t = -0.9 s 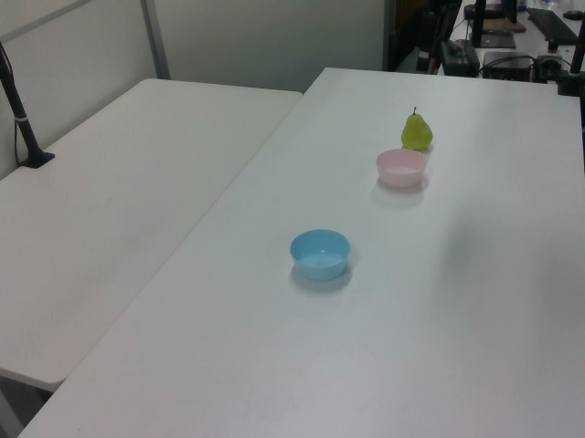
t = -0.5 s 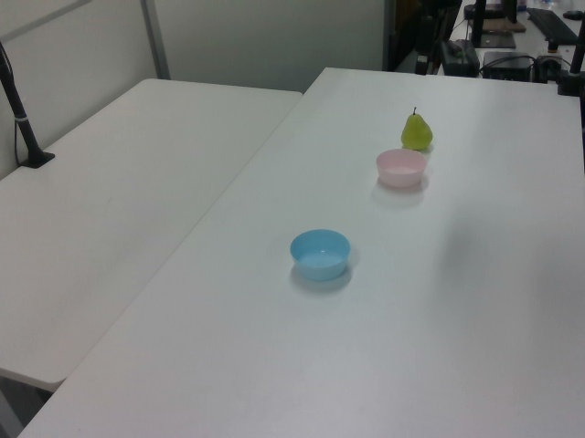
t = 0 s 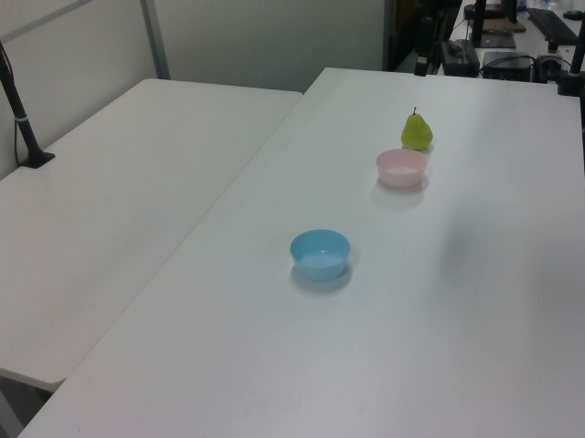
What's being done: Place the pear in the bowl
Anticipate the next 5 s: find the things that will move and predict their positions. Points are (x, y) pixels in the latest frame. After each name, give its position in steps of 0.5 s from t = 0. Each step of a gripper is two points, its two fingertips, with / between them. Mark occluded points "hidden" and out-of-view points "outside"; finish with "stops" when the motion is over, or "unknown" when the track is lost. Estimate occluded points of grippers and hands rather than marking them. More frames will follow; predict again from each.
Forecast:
green pear: (417, 133) (417, 133) (417, 133) (417, 133) (417, 133) (417, 133) (418, 132) (416, 112) (415, 76) (407, 62) (403, 87)
gripper: (429, 63)/(420, 75) (428, 62)/(424, 77) (440, 50)/(440, 65) (440, 62)/(437, 79) (425, 94)/(421, 112) (421, 114)/(416, 132) (421, 128)/(418, 140) (418, 114)/(415, 125) (420, 71)/(416, 80) (411, 59)/(408, 68) (409, 85)/(405, 95)

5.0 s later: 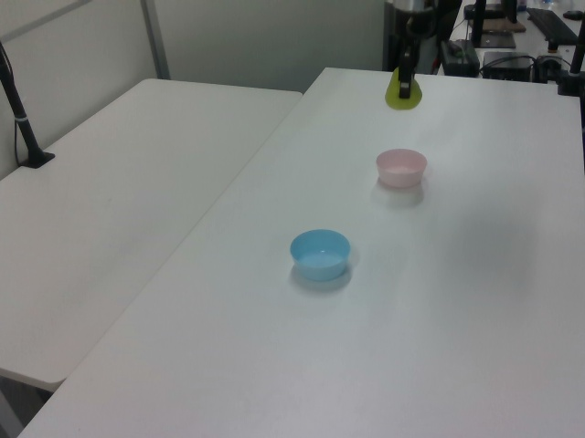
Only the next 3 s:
green pear: (403, 90) (403, 119) (403, 138) (403, 150) (403, 157) stops
gripper: (408, 89)/(405, 98) (408, 119)/(404, 130) (407, 134)/(404, 145) (406, 146)/(403, 159) (407, 152)/(403, 165) (408, 142)/(399, 161) (415, 96)/(405, 114)

